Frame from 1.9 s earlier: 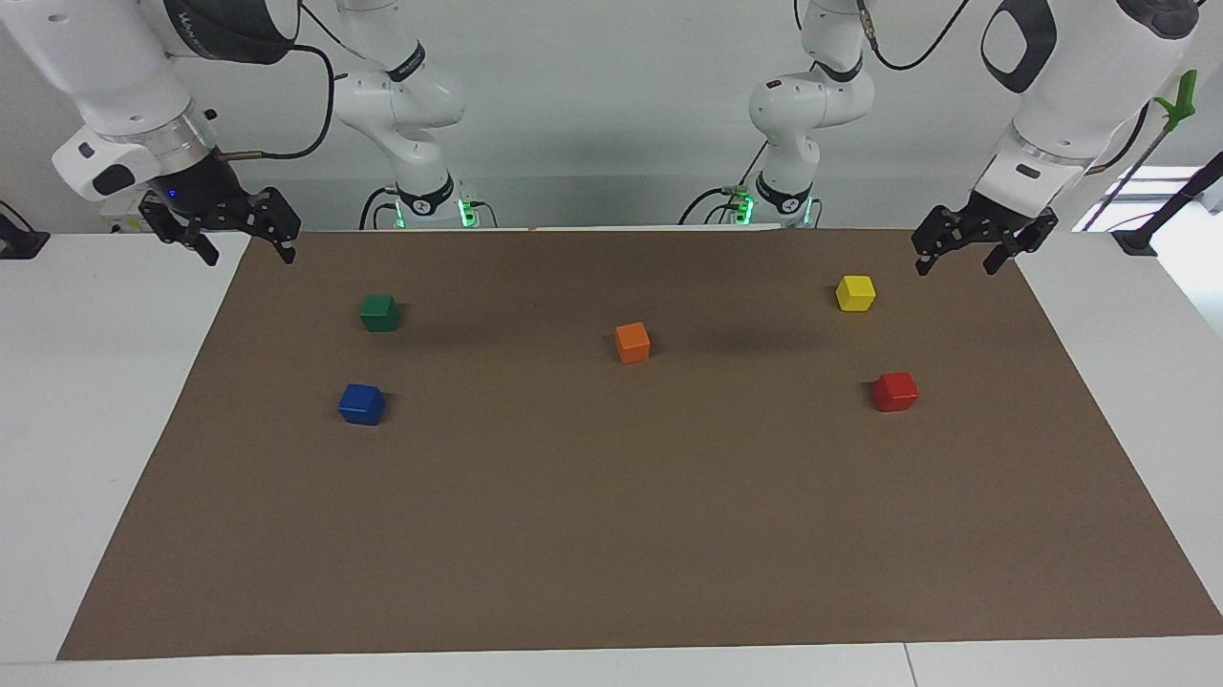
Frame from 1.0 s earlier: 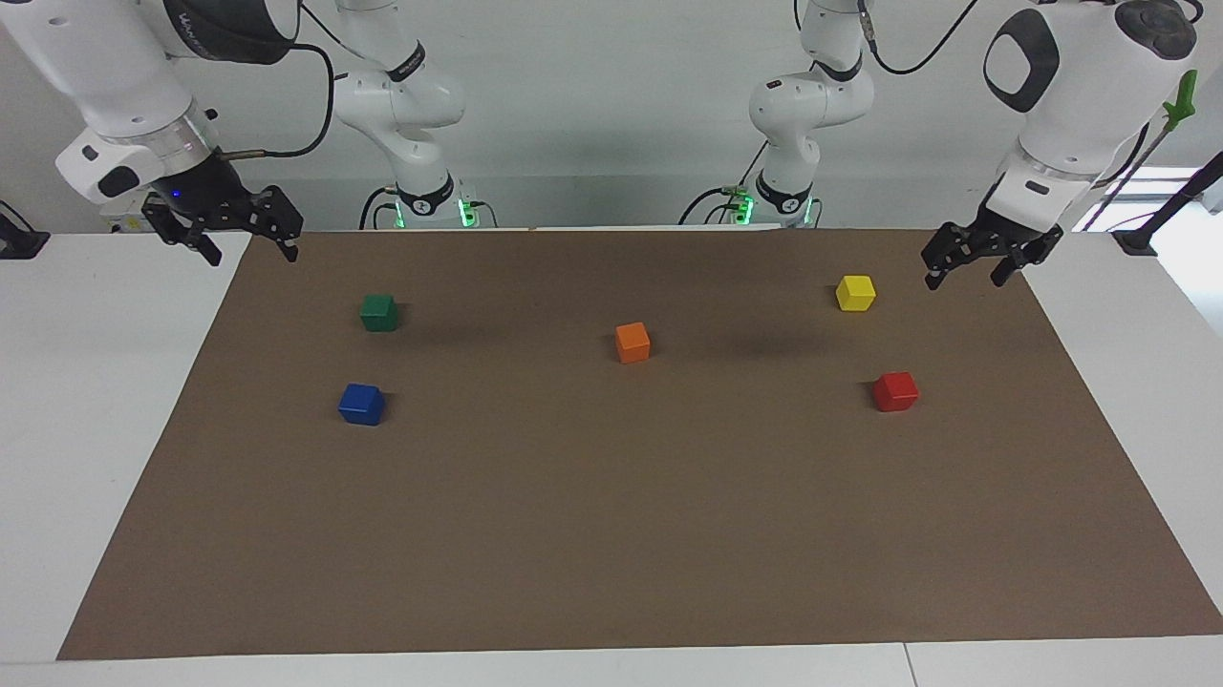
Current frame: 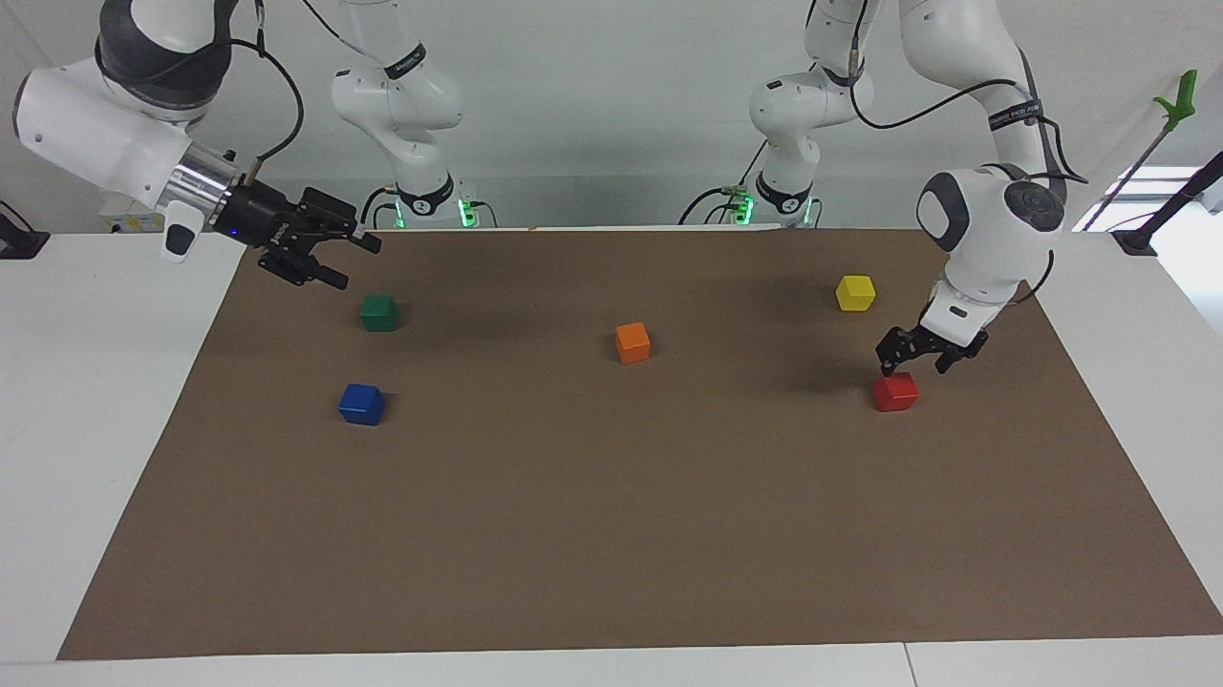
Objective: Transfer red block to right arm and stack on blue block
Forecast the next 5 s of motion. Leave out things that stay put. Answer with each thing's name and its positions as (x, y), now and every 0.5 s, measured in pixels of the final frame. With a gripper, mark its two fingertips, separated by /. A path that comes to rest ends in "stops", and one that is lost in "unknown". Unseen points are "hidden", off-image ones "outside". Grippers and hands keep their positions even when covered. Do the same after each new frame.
red block: (894, 391) (894, 391) (894, 393) (917, 395) (911, 359) (866, 304) (809, 275) (781, 245) (746, 215) (727, 202) (725, 202)
robot's left gripper: (889, 375)/(940, 370) (878, 384)/(925, 380) (883, 387)/(911, 384) (908, 391)/(936, 385) (903, 360)/(919, 342) (874, 307)/(876, 281) (818, 289)/(811, 255) (798, 254)/(790, 219) (748, 220)/(747, 186) (734, 215)/(734, 181) (733, 216)/(732, 183)
robot's right gripper: (350, 283)/(380, 248) (403, 274)/(407, 228) (452, 248)/(431, 199) (484, 232)/(445, 189) (527, 233)/(480, 197) (567, 241)/(520, 205) (620, 254)/(581, 215) (653, 265)/(619, 225) (700, 269)/(671, 225) (734, 242)/(702, 199) (740, 242)/(715, 211)

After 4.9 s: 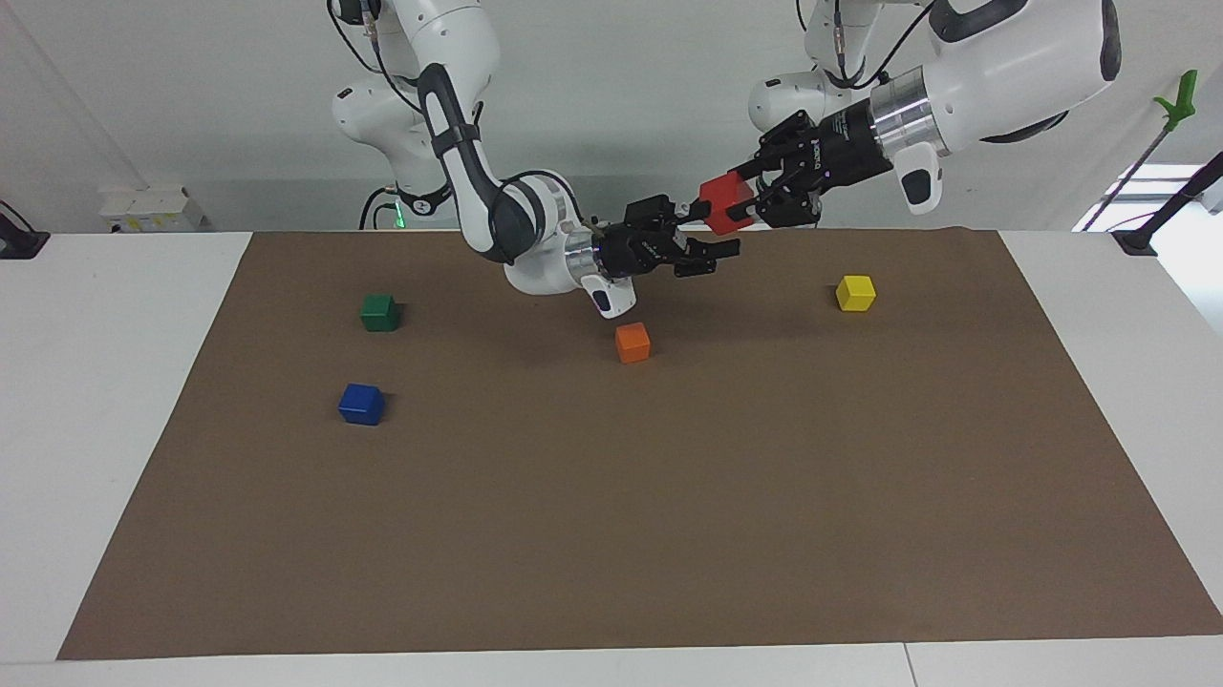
red block: (724, 202) (727, 200) (721, 201) (714, 209) (666, 225) (602, 230) (540, 206) (446, 221) (383, 266) (343, 321) (343, 378)
robot's left gripper: (732, 216)/(732, 182) (736, 213)/(735, 179) (729, 218)/(728, 173) (735, 224)/(733, 166) (770, 256)/(768, 203) (850, 285)/(874, 248) (899, 302)/(947, 285) (911, 295)/(968, 286) (932, 275)/(994, 265) (938, 285)/(999, 275) (941, 289)/(1002, 279)
robot's right gripper: (739, 243)/(711, 208) (743, 228)/(726, 206) (748, 219)/(732, 196) (747, 222)/(731, 200) (690, 250)/(675, 227) (623, 258)/(624, 234) (548, 232)/(567, 209) (443, 241)/(474, 226) (349, 271)/(389, 269) (330, 336)/(365, 339) (331, 391)/(362, 395)

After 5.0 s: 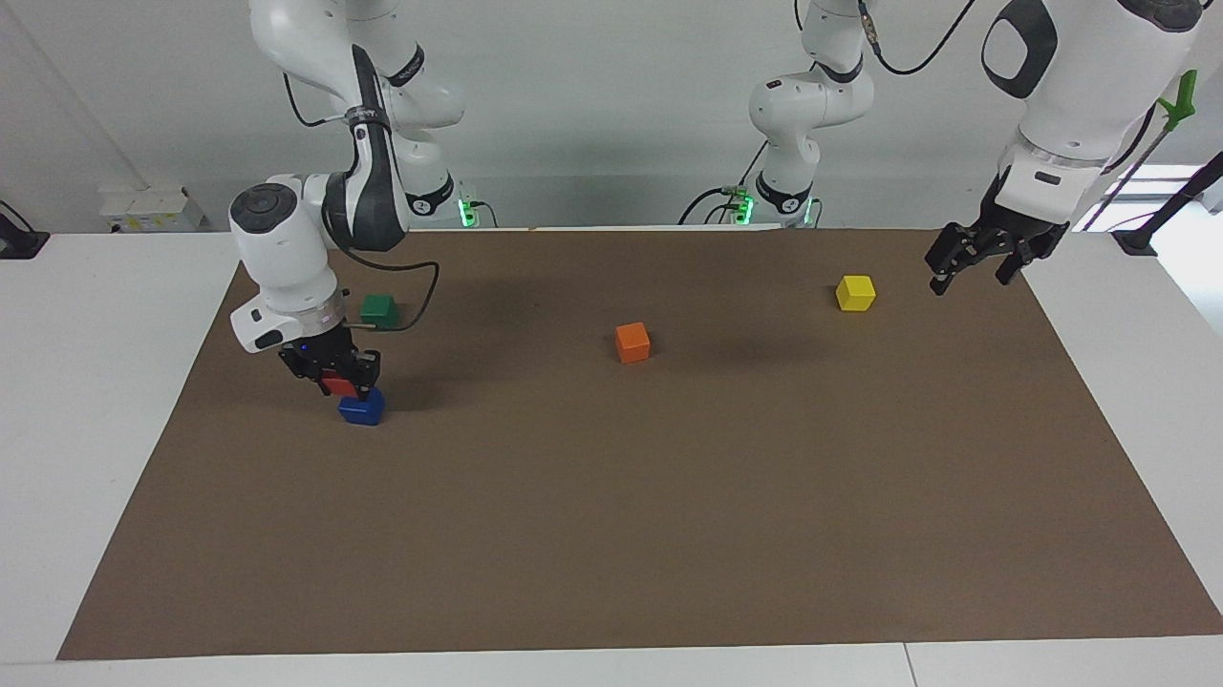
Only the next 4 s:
robot's left gripper: (940, 289)/(1002, 278) (929, 284)/(990, 274) (922, 276)/(982, 267) (916, 267)/(979, 263) stops
robot's right gripper: (330, 393)/(361, 397) (332, 410)/(362, 416) (333, 410)/(362, 417) (321, 404)/(372, 415) (268, 382)/(328, 388) (232, 289)/(300, 293) (225, 255)/(294, 254) stops

